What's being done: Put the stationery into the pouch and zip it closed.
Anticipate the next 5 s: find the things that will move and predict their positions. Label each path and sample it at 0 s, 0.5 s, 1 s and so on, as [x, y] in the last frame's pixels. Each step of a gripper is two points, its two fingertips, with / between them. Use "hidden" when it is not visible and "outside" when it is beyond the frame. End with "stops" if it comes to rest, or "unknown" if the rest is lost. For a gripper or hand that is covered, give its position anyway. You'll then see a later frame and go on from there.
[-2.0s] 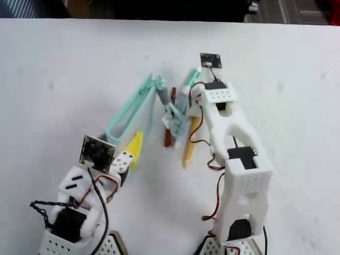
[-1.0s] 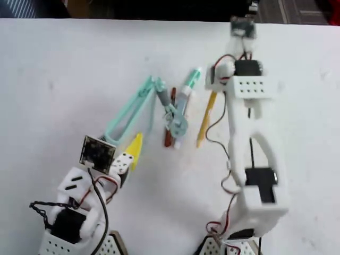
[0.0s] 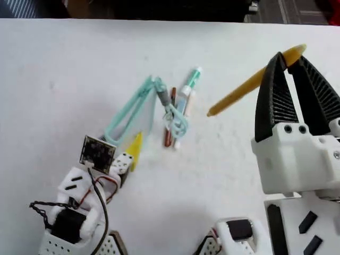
clear pouch with teal zipper: [133, 123] [134, 123] [135, 124] [135, 124] [135, 124] [135, 124] [124, 121] [120, 120] stops
yellow pen: [257, 80] [250, 71] [212, 53] [171, 81] [130, 109] hidden [131, 139] stops
left gripper: [141, 132]/[134, 129] [141, 132]/[134, 129] [142, 133]/[136, 130] [143, 133]/[136, 130] [143, 133]/[136, 130] [143, 133]/[136, 130] [131, 127]/[124, 125] [127, 126]/[120, 123] stops
right gripper: [279, 53]/[299, 55] [276, 47]/[300, 50] [230, 28]/[255, 27] [175, 58]/[193, 54] [120, 88]/[131, 80] [116, 101]/[140, 74] [187, 61]/[212, 54] [190, 85]/[210, 82] [183, 99]/[199, 95] [186, 101]/[199, 99] [189, 99]/[200, 98]

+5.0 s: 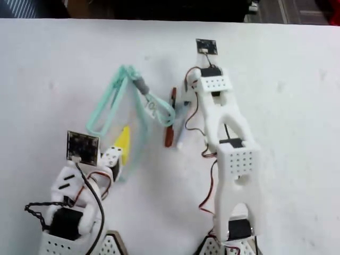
clear pouch with teal zipper: [120, 120] [120, 120] [120, 120] [122, 120] [133, 123] [140, 127] [140, 127] [140, 127] [140, 127] [140, 127] [115, 118]
yellow pen: [130, 139] [130, 139] [130, 139] [131, 139] [136, 140] hidden hidden hidden hidden hidden [123, 134]
white and grey pen: [186, 121] [192, 123] [197, 112] [203, 98] [209, 80] [185, 79] [138, 87] [137, 101] [139, 113] hidden hidden
left gripper: [127, 126]/[120, 123] [127, 126]/[120, 123] [127, 126]/[120, 123] [130, 128]/[123, 125] [143, 136]/[137, 132] [151, 141]/[145, 137] [151, 141]/[145, 137] [151, 141]/[145, 137] [151, 141]/[145, 137] [151, 141]/[145, 137] [120, 125]/[113, 123]
right gripper: [189, 99]/[200, 98] [191, 101]/[199, 101] [197, 87]/[206, 87] [204, 71]/[214, 71] [211, 53]/[227, 53] [184, 61]/[206, 55] [130, 68]/[147, 60] [129, 84]/[144, 76] [130, 98]/[143, 89] [132, 99]/[156, 77] [191, 69]/[211, 63]

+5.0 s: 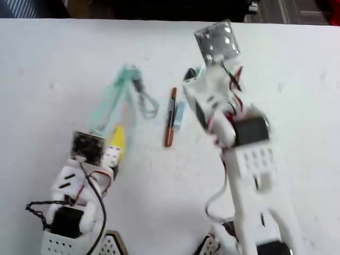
clear pouch with teal zipper: [115, 118] [107, 115] [110, 116] [113, 117] [127, 121] [127, 121] [131, 122] [134, 122] stops
yellow pen: [123, 134] [118, 133] [121, 134] [124, 134] [134, 138] [134, 138] [137, 139] hidden hidden hidden hidden
red and black pen: [171, 117] [171, 117] [172, 116] [174, 115] [180, 97] [200, 50] [182, 51] [161, 93] [176, 85] [154, 94] [129, 70]
left gripper: [120, 125]/[113, 123] [113, 122]/[106, 120] [116, 123]/[109, 121] [120, 124]/[113, 122] [134, 131]/[127, 128] [134, 131]/[127, 128] [140, 134]/[133, 130] [147, 137]/[140, 133] stops
right gripper: [191, 69]/[211, 63] [167, 90]/[185, 85] [168, 93]/[181, 90] [170, 96]/[178, 94] [174, 74]/[182, 73] [194, 24]/[203, 23] [170, 29]/[181, 26] [144, 76]/[156, 67] [162, 65]/[178, 55] [143, 72]/[159, 64] [117, 49]/[130, 43]

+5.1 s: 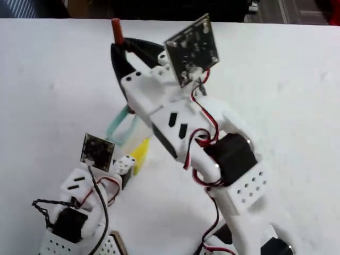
clear pouch with teal zipper: [134, 122] [134, 123] [135, 123] [127, 121] [116, 118] [116, 118] [118, 118] [118, 118] [118, 118] [127, 120] [127, 120]
red and black pen: [124, 66] [118, 100] hidden hidden hidden hidden hidden hidden hidden hidden hidden
light blue eraser box: hidden hidden hidden [184, 114] [184, 114] [182, 113] [180, 113] [184, 94] [191, 62] [211, 29] [216, 60]
left gripper: [148, 138]/[142, 134] [148, 138]/[142, 134] [149, 138]/[142, 133] [138, 132]/[131, 129] [126, 125]/[120, 123] [126, 125]/[120, 123] [128, 126]/[121, 123] [129, 126]/[122, 124] [129, 126]/[122, 124] [139, 130]/[132, 127] [139, 130]/[132, 127]
right gripper: [112, 44]/[124, 38] [107, 81]/[118, 75] [127, 76]/[155, 60] [195, 53]/[226, 48] [179, 102]/[198, 98] [177, 109]/[191, 106] [176, 109]/[187, 107] [179, 92]/[190, 90] [185, 64]/[198, 61] [199, 31]/[220, 28] [203, 60]/[225, 57]

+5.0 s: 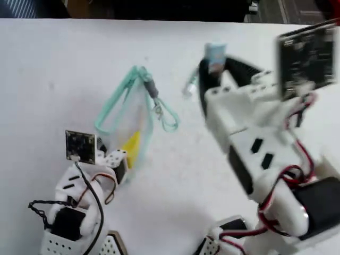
clear pouch with teal zipper: [127, 120] [133, 121] [133, 122] [133, 122] [133, 122] [133, 121] [127, 120] [117, 119] [115, 118] [118, 119] [125, 120]
yellow pen: [136, 138] hidden hidden hidden hidden hidden hidden [129, 138] [130, 138] [131, 138] [134, 138]
light blue eraser box: [216, 60] [135, 69] [108, 97] [121, 100] [125, 100] hidden hidden hidden hidden hidden hidden
green and white glue stick: [195, 81] [195, 81] [195, 81] [195, 81] [195, 81] hidden hidden hidden hidden [198, 79] [202, 65]
left gripper: [139, 130]/[132, 127] [145, 135]/[139, 131] [145, 135]/[139, 131] [146, 135]/[139, 132] [145, 135]/[139, 132] [145, 135]/[139, 131] [137, 132]/[131, 129] [124, 128]/[117, 126] [122, 127]/[116, 125] [125, 128]/[118, 125] [133, 131]/[127, 128]
right gripper: [203, 60]/[225, 57] [122, 71]/[144, 60] [99, 99]/[114, 89] [113, 104]/[129, 91] [125, 108]/[147, 88] [154, 69]/[167, 60] [173, 63]/[186, 61] [186, 81]/[203, 81] [191, 86]/[204, 86] [194, 78]/[205, 79] [197, 61]/[208, 61]

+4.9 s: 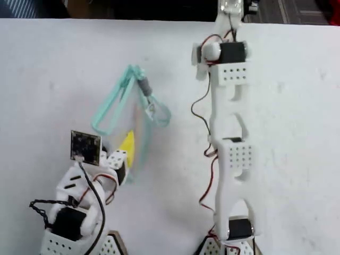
clear pouch with teal zipper: [124, 120] [128, 120] [131, 120] [134, 121] [135, 121] [135, 121] [135, 121] [136, 121] [139, 123] stops
green and white glue stick: [205, 64] [189, 69] [172, 74] [156, 80] [140, 87] [125, 95] [124, 100] [138, 102] hidden hidden hidden
left gripper: [132, 131]/[126, 127] [137, 132]/[131, 129] [142, 133]/[136, 130] [147, 134]/[141, 131] [147, 134]/[141, 131] [147, 134]/[141, 131] [147, 134]/[141, 131] [147, 135]/[141, 131] [148, 137]/[142, 133] stops
right gripper: [200, 59]/[211, 61] [183, 68]/[196, 64] [165, 76]/[181, 68] [147, 85]/[166, 72] [132, 92]/[148, 79] [116, 99]/[130, 85] [118, 107]/[135, 91] [141, 111]/[163, 94] [146, 107]/[169, 94] [132, 109]/[157, 99] [117, 113]/[140, 103]

